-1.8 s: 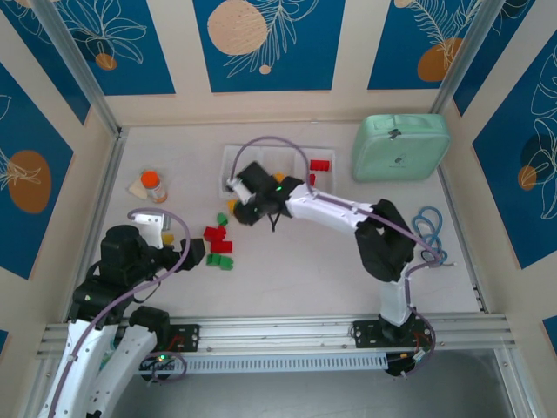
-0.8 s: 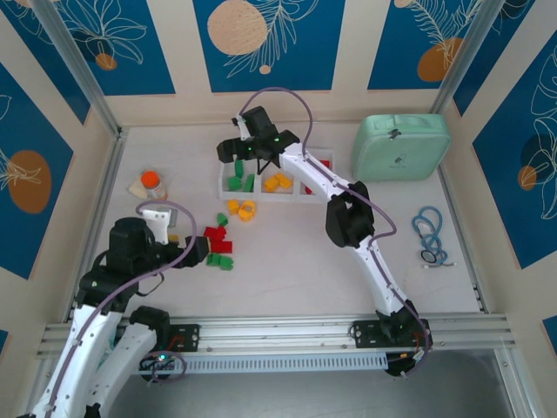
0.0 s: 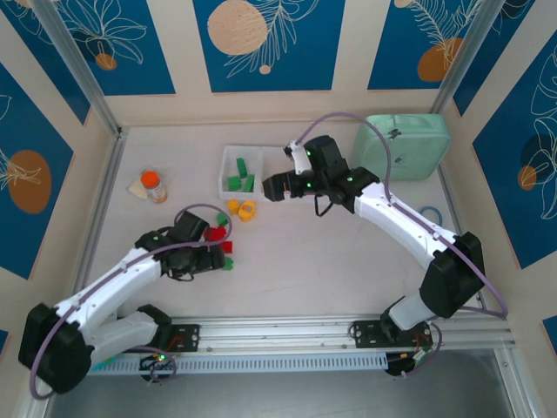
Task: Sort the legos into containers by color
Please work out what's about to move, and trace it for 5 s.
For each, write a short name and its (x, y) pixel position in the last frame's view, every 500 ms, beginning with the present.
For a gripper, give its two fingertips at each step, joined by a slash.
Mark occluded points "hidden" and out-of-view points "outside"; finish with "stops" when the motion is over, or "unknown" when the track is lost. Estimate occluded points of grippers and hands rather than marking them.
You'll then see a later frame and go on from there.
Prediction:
green lego brick: (226, 263) (226, 263) (245, 265) (297, 271) stops
robot's left gripper: (190, 267)/(218, 261) (193, 262)/(217, 257) (199, 257)/(219, 252) (205, 257)/(223, 252) (195, 267)/(219, 262) (197, 268)/(217, 265) (198, 269)/(210, 268) (196, 253)/(217, 249) (193, 262)/(214, 253) (190, 266)/(211, 259) (187, 258)/(207, 251)
robot's right gripper: (267, 187)/(294, 178) (280, 192)/(307, 187) (279, 195)/(305, 189) (279, 195)/(305, 189) (276, 199)/(302, 192) (275, 204)/(301, 196) (275, 206)/(302, 199) (274, 209)/(300, 201) stops

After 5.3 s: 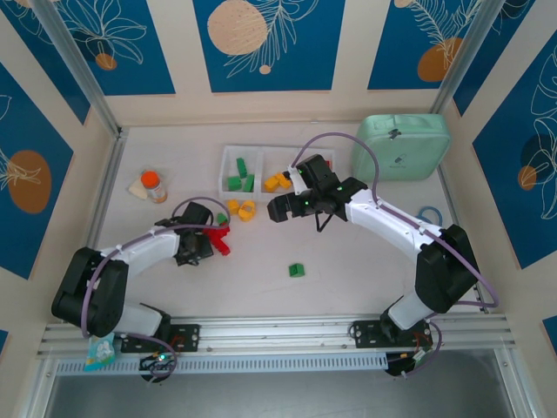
green lego brick: (297, 271) (297, 271) (297, 271) (297, 271) (297, 271) (297, 271) (297, 271) (297, 271) (296, 271) (296, 271) (287, 256)
robot's left gripper: (188, 257)/(204, 252) (193, 253)/(201, 250) (202, 189)/(211, 186) (235, 170)/(244, 169) (229, 170)/(249, 167) (198, 180)/(229, 176) (170, 229)/(202, 227) (170, 240)/(203, 239) stops
robot's right gripper: (274, 212)/(300, 203) (275, 211)/(302, 202) (311, 192)/(340, 195) (319, 213)/(348, 211) (309, 240)/(337, 234) (299, 257)/(329, 254) (294, 283)/(305, 253) (305, 289)/(304, 258) (297, 275)/(297, 252) (300, 276)/(299, 258) (296, 268)/(296, 260)

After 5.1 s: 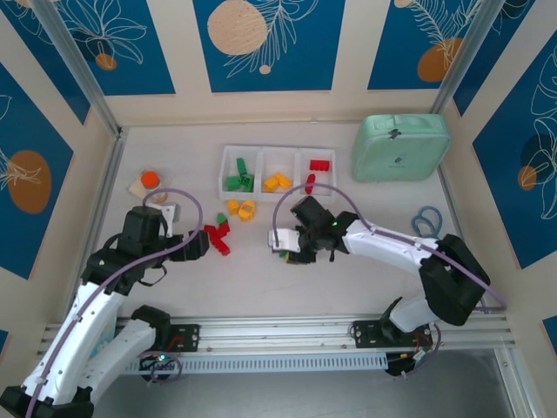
green lego brick: (285, 253) (248, 178) hidden hidden (239, 178) stops
square red lego brick: (210, 233) (210, 233) (210, 233) (210, 233) (210, 233) hidden (210, 233) (208, 233) (202, 234) hidden (233, 167)
robot's left gripper: (172, 239)/(203, 238) (172, 239)/(204, 238) (170, 239)/(202, 238) (169, 239)/(201, 238) (171, 239)/(202, 238) (192, 236)/(219, 234) (197, 229)/(223, 228) (195, 230)/(213, 228) (195, 236)/(208, 234) (194, 221)/(203, 219) (218, 171)/(226, 168)
robot's right gripper: (289, 256)/(289, 248) (249, 181)/(251, 174) (235, 162)/(238, 156) (231, 176)/(244, 155) (235, 170)/(254, 144) (290, 181)/(317, 170) (291, 182)/(318, 171) (291, 189)/(317, 179) (291, 193)/(317, 183) (295, 191)/(323, 182) (296, 195)/(323, 189)

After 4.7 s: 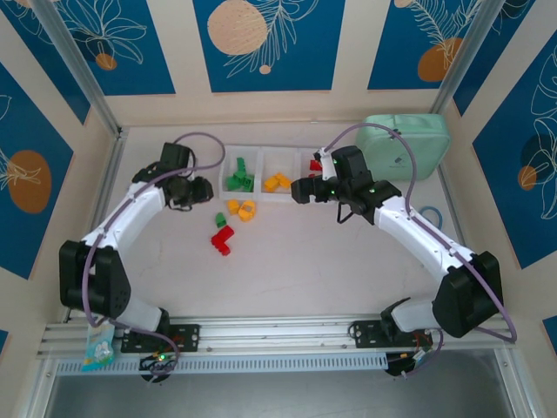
square red lego brick: hidden (233, 167) (238, 167) (243, 167) (246, 166) stops
robot's left gripper: (199, 197)/(207, 195) (231, 167)/(239, 165) (236, 158)/(257, 153) (217, 167)/(247, 164) (215, 191)/(243, 190) (237, 157)/(255, 157) (237, 157)/(251, 158) (237, 163)/(249, 165) (238, 161)/(252, 163) (240, 162)/(253, 164) (244, 161)/(256, 163)
robot's right gripper: (296, 188)/(325, 181) (298, 199)/(325, 192) (298, 221)/(324, 215) (306, 212)/(331, 211) (303, 206)/(327, 205) (311, 209)/(337, 207) (314, 212)/(340, 210) (315, 213)/(341, 211) (315, 215)/(342, 213) (309, 215)/(336, 213) (303, 214)/(331, 211)

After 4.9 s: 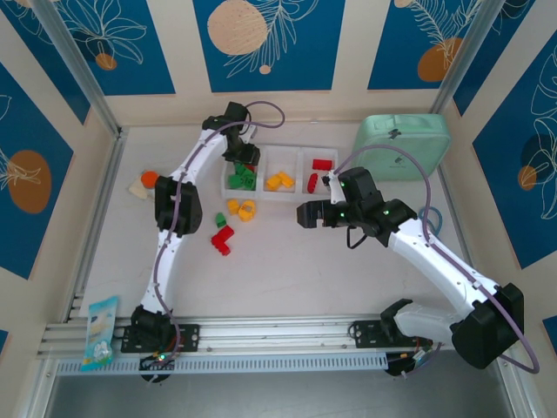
square red lego brick: (250, 165) (253, 164) hidden hidden hidden (263, 133) (308, 161) (332, 173) hidden (332, 179) (332, 179)
robot's left gripper: (242, 161)/(255, 163) (248, 163)/(258, 165) (248, 164)/(259, 166) (258, 159)/(263, 159) (253, 164)/(257, 164) (249, 135)/(254, 134) (308, 169)/(313, 170) (329, 176)/(334, 177) (309, 170)/(333, 178) (250, 194)/(280, 202) (210, 255)/(235, 253)
robot's right gripper: (302, 214)/(330, 211) (302, 214)/(331, 211) (302, 213)/(331, 211) (303, 214)/(332, 212) (306, 214)/(336, 212) (313, 209)/(344, 208) (347, 204)/(380, 207) (348, 211)/(380, 214) (345, 214)/(377, 217) (324, 217)/(353, 217) (317, 214)/(345, 214)

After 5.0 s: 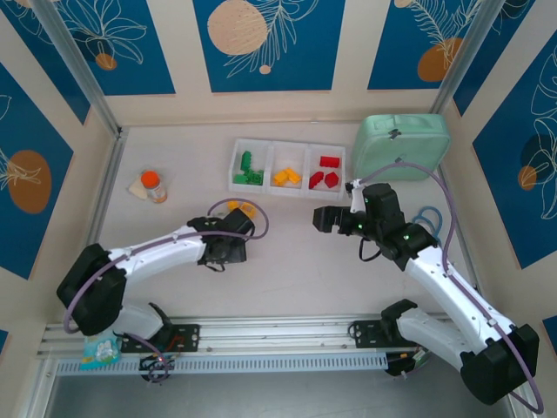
long red lego brick: hidden hidden (221, 246) hidden hidden (279, 156) (322, 159) (323, 169) stops
robot's left gripper: (210, 255)/(236, 253) (207, 251)/(227, 247) (213, 248)/(224, 244) (202, 246)/(209, 244) (227, 176)/(235, 176) (278, 152)/(285, 151) (319, 152)/(327, 150) (299, 166)/(319, 163) (219, 216)/(251, 215) (215, 234)/(243, 241) (215, 229)/(236, 234)
robot's right gripper: (317, 214)/(345, 213) (325, 220)/(353, 220) (330, 219)/(358, 220) (329, 219)/(357, 220) (328, 212)/(357, 214) (336, 213)/(365, 215) (340, 219)/(369, 221) (340, 219)/(370, 220) (327, 214)/(355, 214) stops

